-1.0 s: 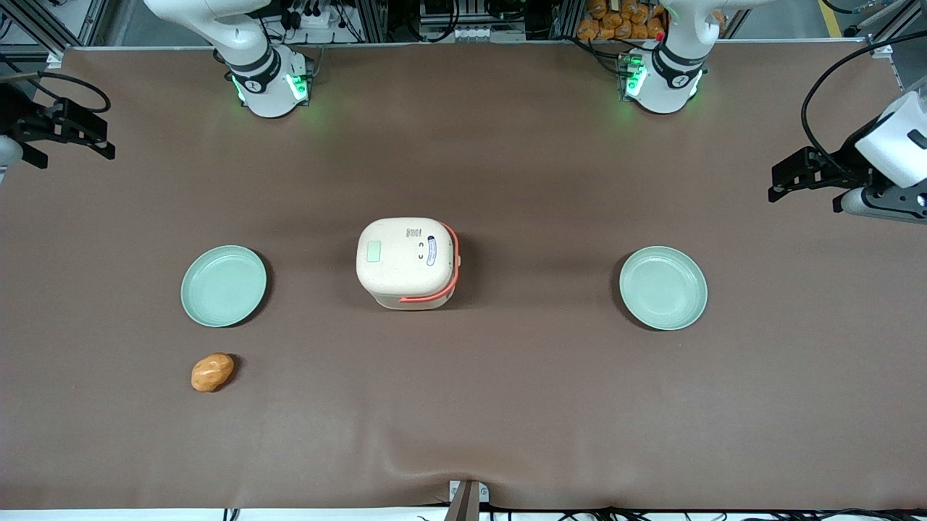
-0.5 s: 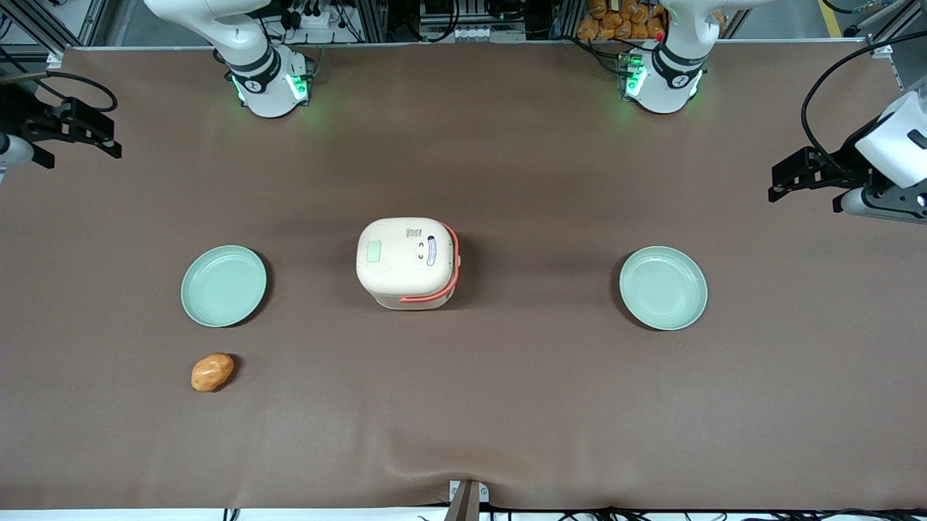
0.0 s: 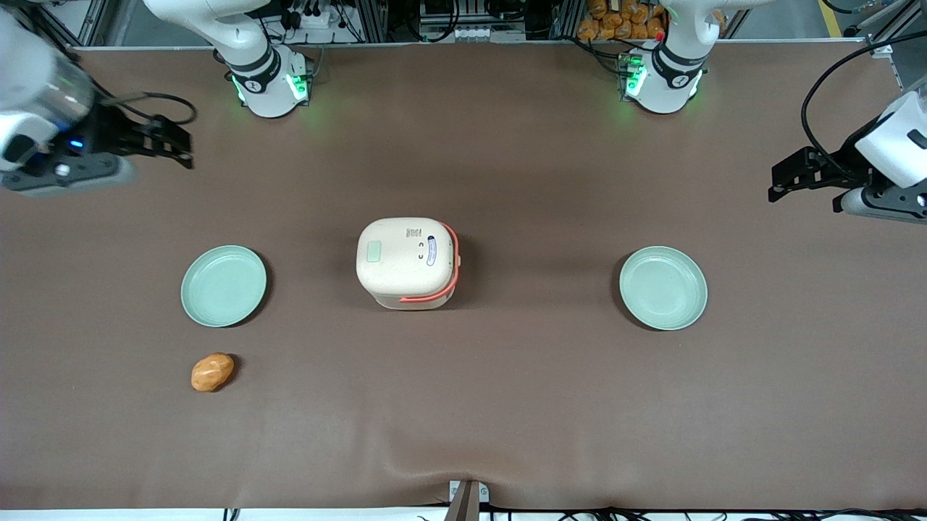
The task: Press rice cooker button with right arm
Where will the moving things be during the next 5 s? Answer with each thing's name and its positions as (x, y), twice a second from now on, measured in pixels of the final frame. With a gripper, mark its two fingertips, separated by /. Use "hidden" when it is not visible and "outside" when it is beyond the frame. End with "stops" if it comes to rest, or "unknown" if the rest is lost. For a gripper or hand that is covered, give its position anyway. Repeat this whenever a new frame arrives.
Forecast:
gripper: (127, 173)/(186, 163) (223, 196)/(265, 190) (313, 221)/(314, 221) (345, 240)/(346, 240) (365, 247)/(366, 247) (374, 246)/(375, 246) (374, 247)/(374, 247) (373, 249)/(374, 249) (374, 250)/(375, 250) (366, 251)/(367, 251) (289, 222)/(320, 227)

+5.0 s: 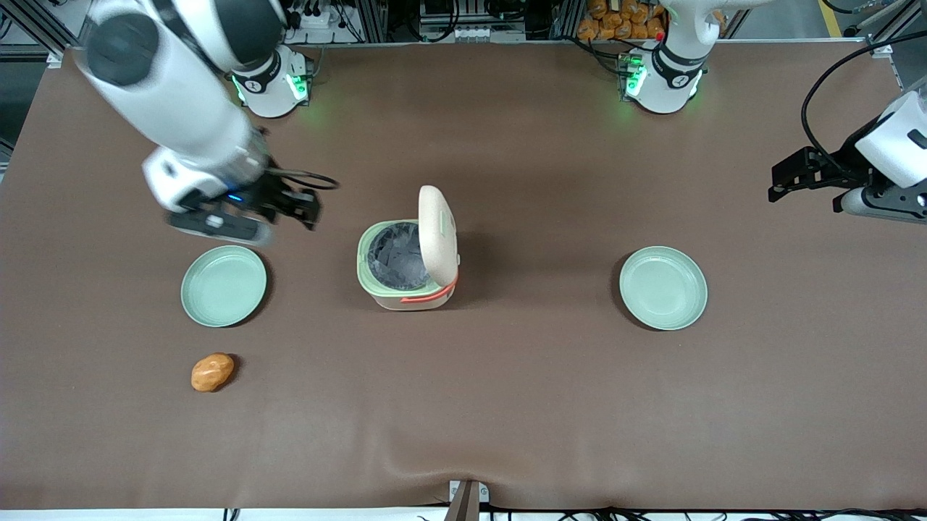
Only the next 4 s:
gripper: (278, 220)/(312, 225) (157, 192)/(213, 199) (85, 176)/(144, 176) (77, 175)/(135, 173) (75, 168)/(133, 165) stops

